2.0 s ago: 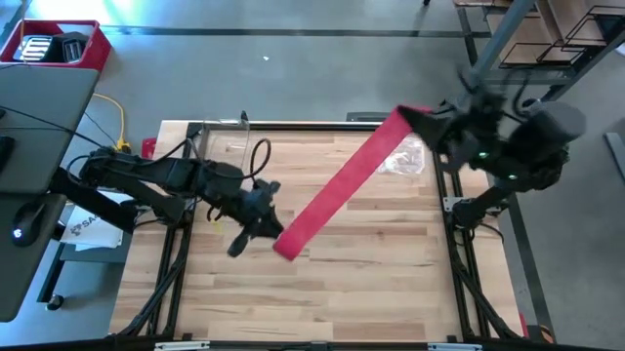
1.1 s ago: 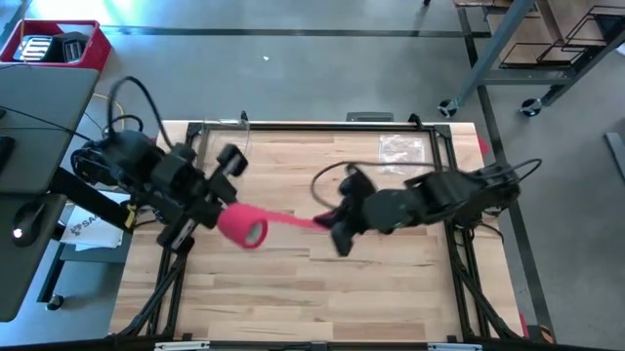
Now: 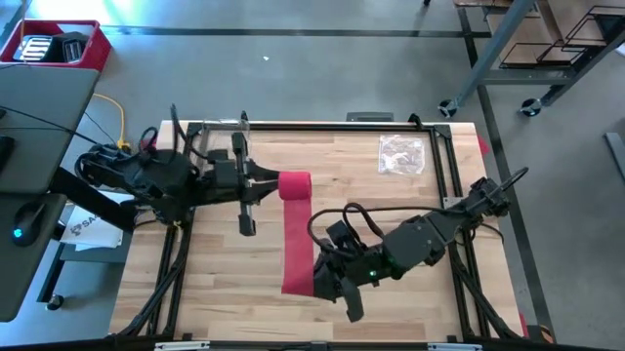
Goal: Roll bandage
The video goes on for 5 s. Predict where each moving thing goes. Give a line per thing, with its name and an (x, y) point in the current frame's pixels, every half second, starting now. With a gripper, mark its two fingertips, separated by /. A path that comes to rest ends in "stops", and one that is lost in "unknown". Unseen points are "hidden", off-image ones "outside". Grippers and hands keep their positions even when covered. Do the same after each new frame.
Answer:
pink bandage: (297, 221) (302, 227) (306, 232) (308, 233) (309, 229) (310, 228) (311, 227) (311, 225) (311, 238) (311, 246) (310, 249)
robot's left gripper: (293, 175)/(293, 176) (300, 203)/(300, 204) (308, 215)/(308, 217) (305, 191)/(305, 192) (310, 210)/(310, 211) (306, 225)/(306, 226) (304, 229)/(304, 230) (305, 226)/(305, 227) (303, 237)/(303, 238) (304, 238)/(304, 239) (303, 243)/(303, 244)
robot's right gripper: (288, 288)/(288, 288) (296, 252)/(296, 252) (293, 243)/(293, 243) (299, 288)/(299, 288) (296, 247)/(296, 247) (296, 227)/(296, 227) (294, 224)/(297, 218) (299, 212)/(303, 204) (305, 233)/(303, 225) (312, 228)/(311, 221) (320, 248)/(319, 247)

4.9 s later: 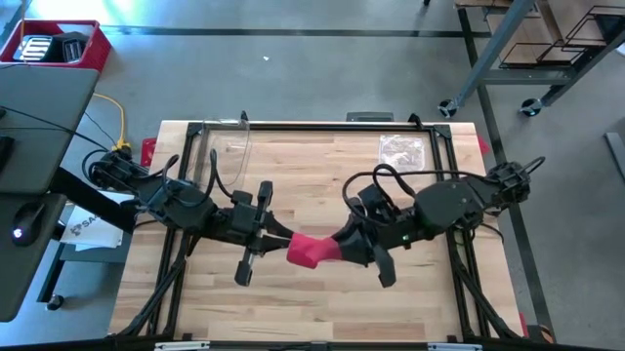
pink bandage: (311, 251) (307, 240) (308, 219) (298, 221) (296, 224) (297, 227) (297, 230) (290, 236) (274, 232) (263, 219) (263, 224)
robot's left gripper: (303, 243)/(303, 244) (305, 237)/(304, 239) (305, 216)/(305, 217) (295, 213)/(295, 215) (292, 224)/(292, 226) (294, 224)/(294, 225) (294, 225)/(294, 227) (290, 236)/(290, 237) (272, 220)/(272, 222) (267, 202)/(266, 204) (272, 179)/(272, 181)
robot's right gripper: (320, 251)/(319, 248) (312, 222)/(312, 222) (319, 197)/(319, 197) (335, 196)/(335, 196) (297, 218)/(296, 209) (290, 224)/(291, 214) (292, 211)/(292, 210) (302, 202)/(302, 202) (275, 234)/(275, 234) (269, 228)/(269, 228) (282, 249)/(282, 249)

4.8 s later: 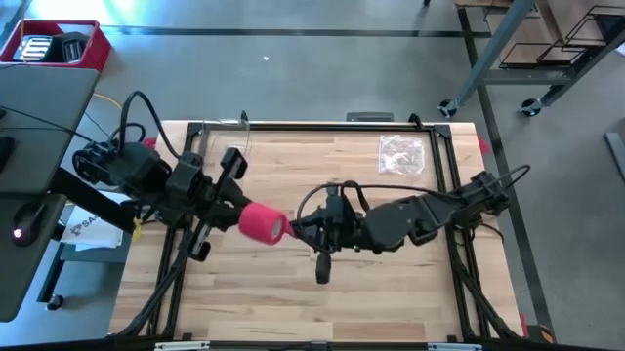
pink bandage: (263, 223) (263, 225) (265, 240) (280, 259) (278, 261) (271, 226) (271, 216) (271, 207) (275, 182) (289, 170) (275, 178)
robot's left gripper: (265, 209)/(264, 211) (276, 160)/(276, 161) (251, 252)/(249, 254) (276, 278)/(275, 279) (272, 263)/(271, 264) (276, 209)/(275, 211) (275, 208)/(274, 210) (273, 208)/(272, 209) (278, 171)/(278, 172) (291, 160)/(291, 161) (278, 169)/(277, 170)
robot's right gripper: (281, 228)/(281, 228) (280, 269)/(280, 269) (279, 221)/(279, 221) (305, 185)/(305, 185) (312, 220)/(312, 220) (259, 243)/(259, 243) (260, 252)/(259, 249) (275, 268)/(272, 253) (291, 222)/(296, 203) (284, 196)/(290, 179) (290, 182)/(290, 181)

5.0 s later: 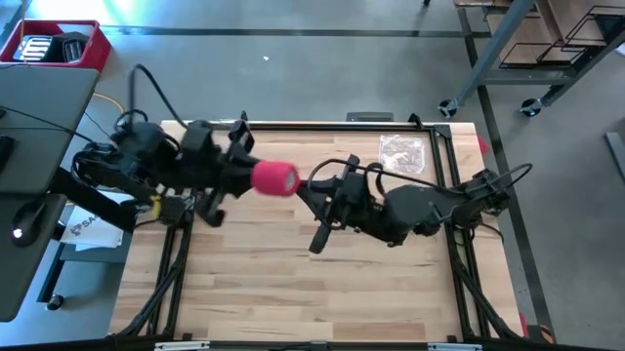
pink bandage: (275, 178) (281, 182) (287, 185) (289, 190) (288, 200) (290, 201) (291, 195) (292, 194) (286, 194) (282, 204) (288, 201)
robot's left gripper: (278, 169)/(277, 170) (270, 169)/(270, 170) (290, 177)/(290, 178) (291, 178)/(290, 179) (290, 186)/(290, 188) (292, 186)/(291, 188) (292, 187)/(292, 188) (291, 186)/(291, 187) (287, 188)/(287, 189) (280, 194)/(280, 195) (284, 192)/(285, 194)
robot's right gripper: (290, 182)/(290, 181) (287, 215)/(287, 215) (288, 207)/(288, 207) (285, 217)/(285, 217) (284, 239)/(284, 239) (285, 232)/(285, 232) (284, 206)/(284, 206) (285, 205)/(286, 197) (301, 208)/(305, 197) (293, 219)/(297, 203) (286, 213)/(288, 205)

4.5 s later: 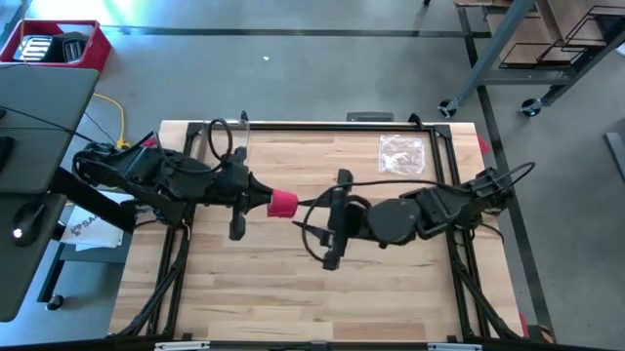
pink bandage: (282, 204) (288, 201) (291, 197) (291, 197) (290, 201) (289, 207) (287, 212) (289, 212) (292, 211) (295, 210) (294, 193)
robot's left gripper: (280, 194)/(280, 195) (284, 192)/(285, 194) (288, 184)/(288, 184) (289, 185)/(289, 186) (289, 184)/(289, 185) (287, 197)/(287, 198) (286, 206)/(286, 207) (287, 206)/(287, 207) (288, 204)/(288, 205) (292, 199)/(292, 200) (296, 178)/(296, 179)
robot's right gripper: (293, 219)/(297, 203) (286, 213)/(288, 205) (289, 214)/(289, 214) (292, 227)/(292, 227) (287, 213)/(287, 213) (286, 217)/(286, 217) (288, 208)/(288, 208) (295, 208)/(295, 208) (292, 215)/(297, 201) (308, 248)/(313, 235) (299, 247)/(301, 231)

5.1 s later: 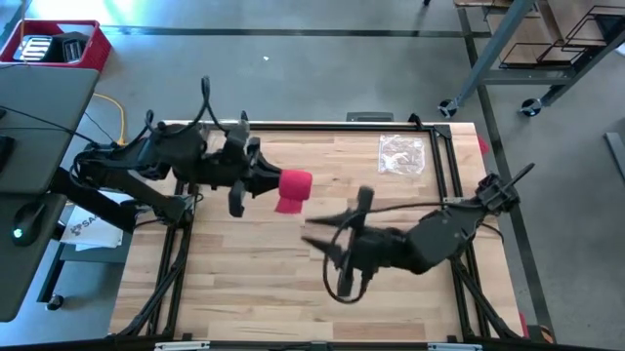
pink bandage: (294, 189) (296, 189) (299, 183) (297, 193) (296, 198) (299, 209) (298, 211) stops
robot's left gripper: (295, 178)/(295, 179) (296, 180)/(296, 181) (298, 175)/(298, 176) (297, 176)/(297, 177) (295, 184)/(295, 185) (298, 198)/(298, 199) (299, 197)/(299, 197) (300, 196)/(300, 197) (299, 202)/(299, 204) (300, 201)/(300, 202) (299, 206)/(299, 208)
robot's right gripper: (301, 236)/(304, 221) (299, 212)/(301, 200) (297, 203)/(297, 202) (296, 236)/(296, 236) (291, 225)/(291, 225) (291, 240)/(291, 240) (295, 245)/(295, 245) (282, 243)/(282, 243) (293, 222)/(293, 222) (297, 250)/(297, 250) (294, 232)/(294, 232)

